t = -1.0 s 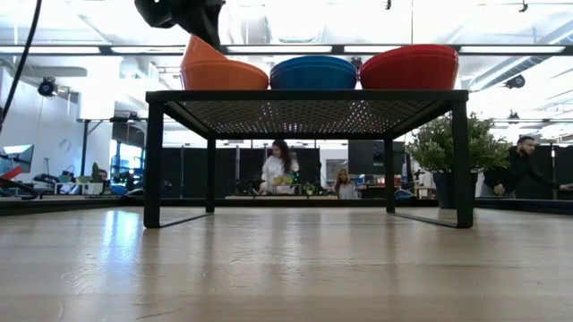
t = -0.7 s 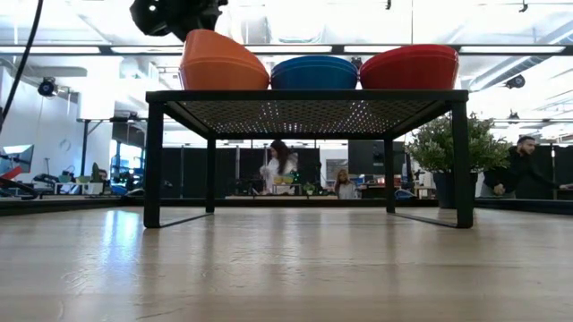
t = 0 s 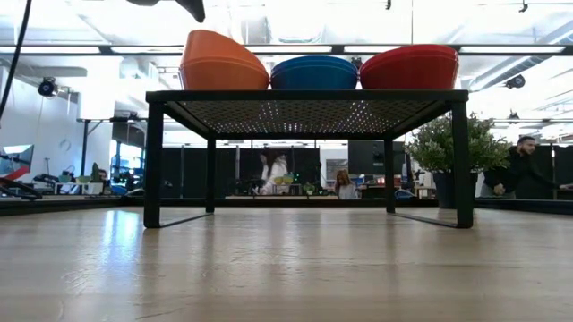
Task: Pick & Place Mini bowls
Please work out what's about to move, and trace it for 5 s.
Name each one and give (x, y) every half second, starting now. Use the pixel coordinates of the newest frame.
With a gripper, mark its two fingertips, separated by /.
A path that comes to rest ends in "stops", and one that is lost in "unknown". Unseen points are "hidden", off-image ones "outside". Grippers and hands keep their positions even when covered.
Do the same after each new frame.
robot's left gripper: (199, 14)/(199, 14) (182, 42)/(182, 42) outside outside outside outside outside outside outside outside outside

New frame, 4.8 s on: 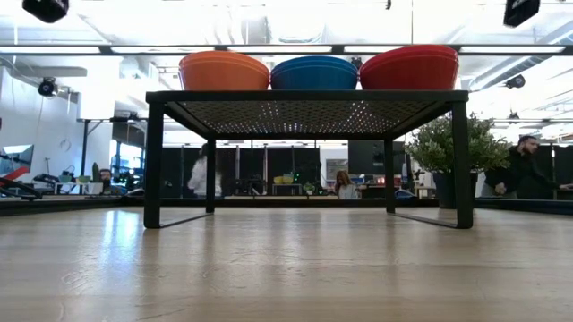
robot's left gripper: outside outside (122, 15)/(122, 15) (117, 24)/(117, 24) (116, 54)/(116, 54) (117, 61)/(117, 61) stops
robot's right gripper: outside outside (475, 18)/(475, 19) (474, 27)/(474, 27) (474, 43)/(474, 43) stops

